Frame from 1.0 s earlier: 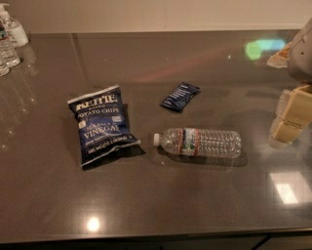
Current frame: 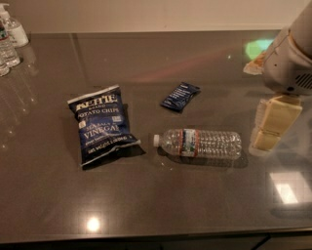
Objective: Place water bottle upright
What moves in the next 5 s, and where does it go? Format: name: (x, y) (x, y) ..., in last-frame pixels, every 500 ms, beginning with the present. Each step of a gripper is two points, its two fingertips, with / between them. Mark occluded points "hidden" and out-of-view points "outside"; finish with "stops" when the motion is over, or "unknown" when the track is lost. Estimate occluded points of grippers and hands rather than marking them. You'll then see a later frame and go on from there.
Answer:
clear plastic water bottle: (199, 143) (199, 143) (199, 143) (199, 143) (199, 143) (199, 142) (198, 139) (196, 126) (193, 112) (191, 97) (190, 82)
robot gripper: (258, 153)/(245, 70) (235, 159)/(220, 80) (214, 165)/(198, 92) (204, 168)/(191, 102) (197, 173)/(188, 110) (191, 164)/(188, 124) (190, 154)/(189, 128) (187, 140)/(188, 114) (182, 124)/(186, 100) (179, 107)/(183, 85) (176, 89)/(179, 71)

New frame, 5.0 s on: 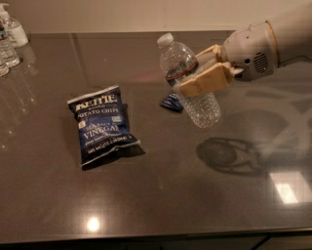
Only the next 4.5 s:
clear plastic water bottle: (190, 82) (192, 81) (193, 85) (193, 92) (193, 99) (192, 104) (194, 105) stops
robot gripper: (176, 89)/(179, 71) (178, 86)/(181, 68) (181, 91)/(184, 72) (184, 98)/(187, 80) (185, 106)/(188, 87) (185, 111)/(188, 92) (186, 113)/(190, 94) (187, 114)/(191, 94) (188, 113)/(192, 94) (204, 140)/(200, 81)

